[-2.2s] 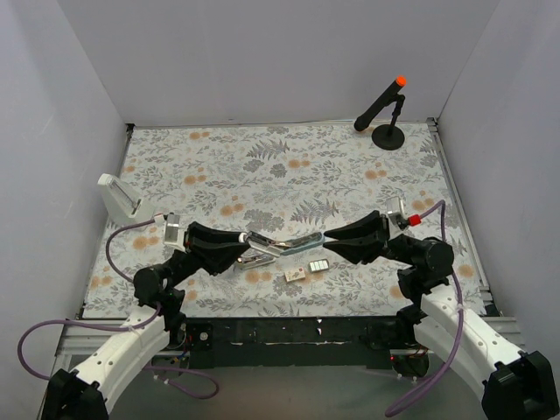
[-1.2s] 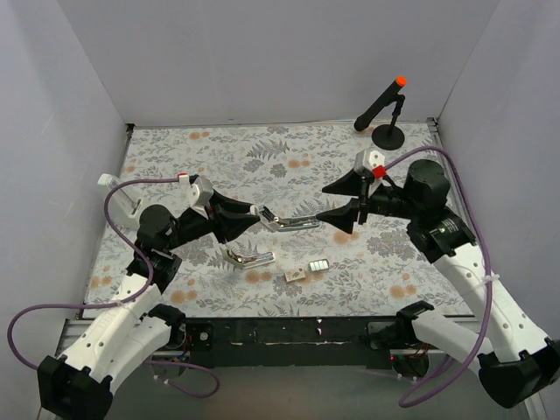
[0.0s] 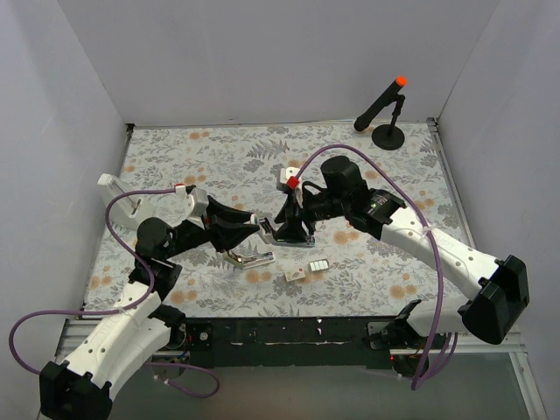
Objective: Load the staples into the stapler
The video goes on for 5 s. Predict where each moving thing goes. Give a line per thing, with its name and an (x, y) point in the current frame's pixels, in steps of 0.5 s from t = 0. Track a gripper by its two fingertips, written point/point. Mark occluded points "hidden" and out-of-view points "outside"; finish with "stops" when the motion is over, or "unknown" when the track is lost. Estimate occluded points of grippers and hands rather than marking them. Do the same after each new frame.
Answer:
light blue stapler: (285, 235) (285, 234) (286, 232) (291, 229) (310, 222) stops
robot's left gripper: (256, 217)/(259, 225) (255, 216)/(258, 224) (254, 213)/(258, 221) (235, 200)/(254, 225) (185, 190)/(218, 199) (171, 190)/(205, 194) (173, 190)/(207, 194) (178, 190)/(211, 195) (180, 193)/(211, 193) (180, 194)/(211, 192) (175, 197)/(207, 192)
robot's right gripper: (272, 236)/(273, 222) (270, 237)/(270, 222) (267, 234)/(267, 228) (278, 229)/(279, 226) (306, 226)/(307, 222) (308, 227)/(309, 223) (308, 229)/(309, 222) (299, 220)/(304, 200) (311, 191)/(335, 172) (325, 226)/(351, 217) (325, 253)/(339, 249)

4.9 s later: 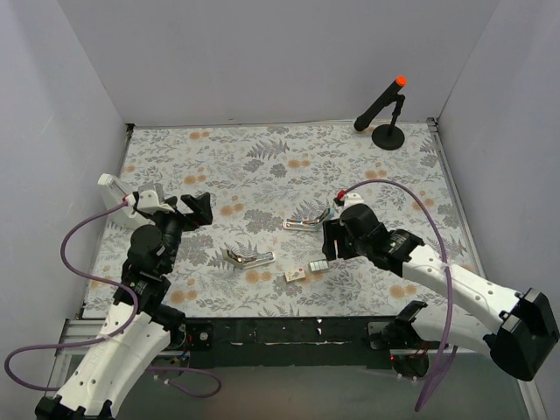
robot's right gripper: (323, 249)/(344, 244) (324, 260)/(333, 257) (321, 264)/(327, 262) (319, 264)/(324, 262) (321, 263)/(324, 262) (324, 264)/(328, 263) (317, 256)/(325, 254) (318, 258)/(325, 255) (326, 261)/(330, 260) (325, 258)/(329, 257) (324, 263)/(328, 261)

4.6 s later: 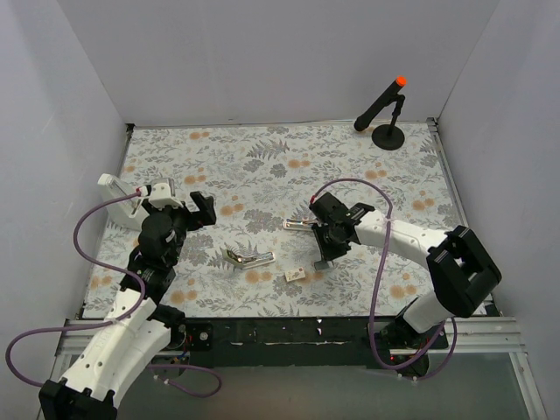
robot's left gripper: (179, 201)/(211, 196) (184, 200)/(215, 195) (186, 199)/(217, 195) (188, 200)/(219, 196) (190, 200)/(220, 196) (190, 201)/(220, 196) (188, 202)/(219, 200) (193, 201)/(224, 203) stops
robot's right gripper: (323, 260)/(328, 259) (324, 263)/(328, 261) (325, 262)/(328, 261) (323, 263)/(328, 262) (324, 263)/(327, 262) (322, 262)/(324, 261) (300, 245)/(302, 243) (296, 253)/(297, 251) (291, 253)/(296, 244) (294, 257)/(299, 250) (296, 253)/(299, 249)

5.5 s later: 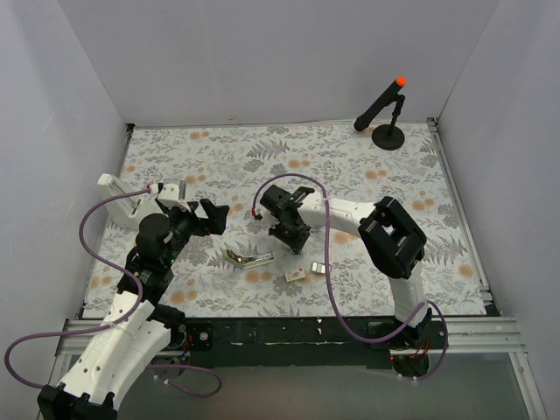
robot's left gripper: (198, 202)/(227, 205) (195, 196)/(225, 200) (187, 194)/(219, 199) stops
robot's right gripper: (297, 251)/(298, 249) (283, 240)/(285, 238) (266, 251)/(266, 249) (261, 255)/(261, 252) (261, 254)/(261, 251) (261, 256)/(261, 254) stops

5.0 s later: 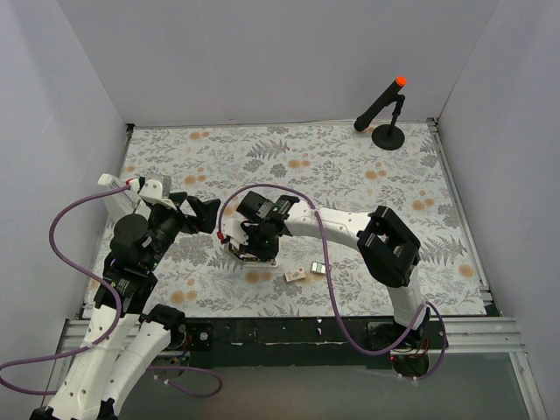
robot's right gripper: (262, 260)/(262, 257) (261, 260)/(262, 257) (260, 259)/(260, 256) (260, 260)/(261, 257) (261, 261)/(262, 258) (261, 260)/(262, 258) (262, 261)/(262, 258) (262, 261)/(262, 258) (264, 266)/(265, 260) (256, 260)/(258, 252) (252, 254)/(255, 246)

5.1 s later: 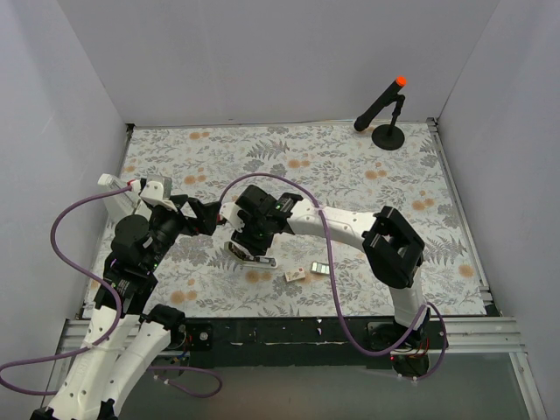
robot's left gripper: (188, 195)/(220, 201) (189, 197)/(221, 202) (189, 197)/(221, 202) (190, 197)/(221, 203) (196, 209)/(226, 213) (204, 223)/(232, 218) (209, 231)/(235, 221) (214, 236)/(238, 225) (217, 242)/(239, 233) (219, 244)/(238, 236) (219, 236)/(234, 230)
robot's right gripper: (252, 254)/(255, 246) (255, 258)/(258, 249) (257, 258)/(259, 249) (258, 258)/(261, 250) (281, 255)/(285, 246) (279, 262)/(283, 250) (275, 266)/(278, 255) (274, 267)/(276, 257) (270, 264)/(271, 257) (266, 259)/(267, 255) (266, 259)/(267, 256)

